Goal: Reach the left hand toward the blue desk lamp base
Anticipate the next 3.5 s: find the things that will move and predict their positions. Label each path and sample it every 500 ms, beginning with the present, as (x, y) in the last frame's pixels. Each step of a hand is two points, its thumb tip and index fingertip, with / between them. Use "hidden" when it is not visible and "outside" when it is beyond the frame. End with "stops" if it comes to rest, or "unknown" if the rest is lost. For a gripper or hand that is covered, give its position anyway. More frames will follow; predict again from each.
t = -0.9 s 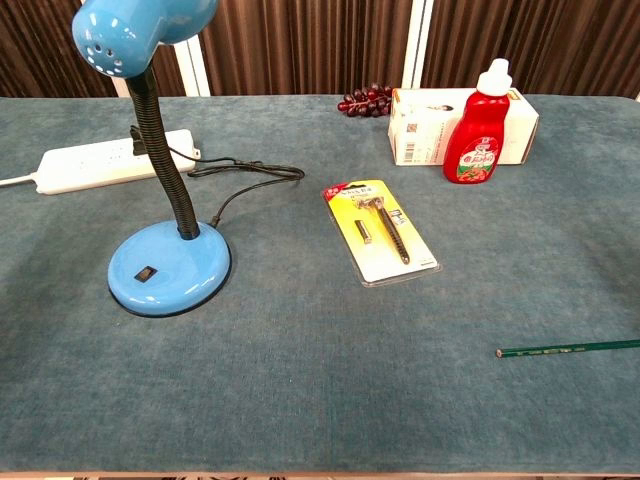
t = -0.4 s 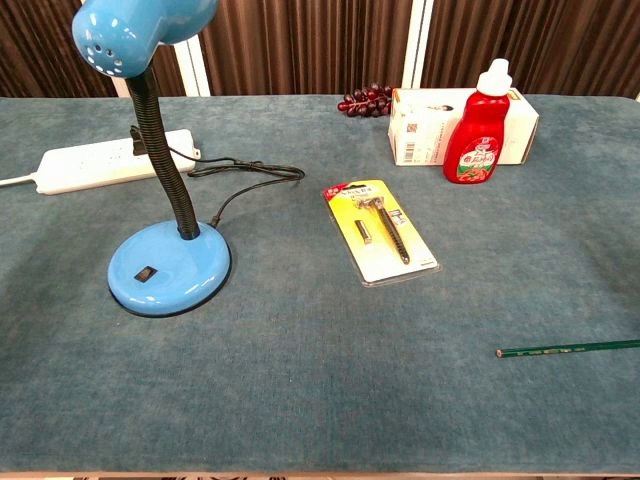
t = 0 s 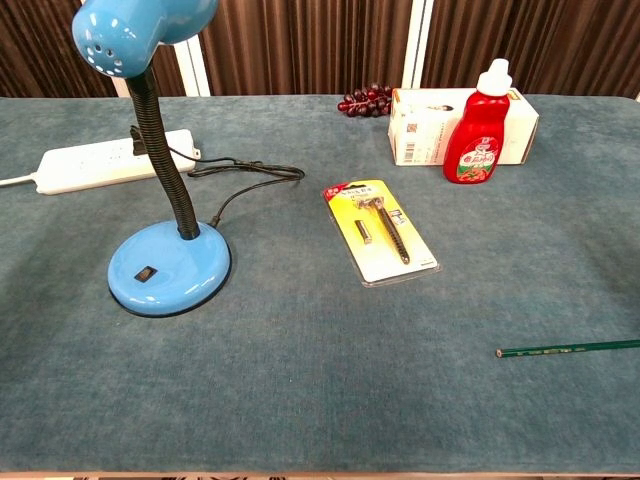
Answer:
left robot hand: outside outside (0, 282)/(57, 207) (45, 303)/(107, 247) (79, 313)/(138, 261) (86, 319)/(148, 270) (90, 322)/(152, 271) (42, 278)/(93, 192)

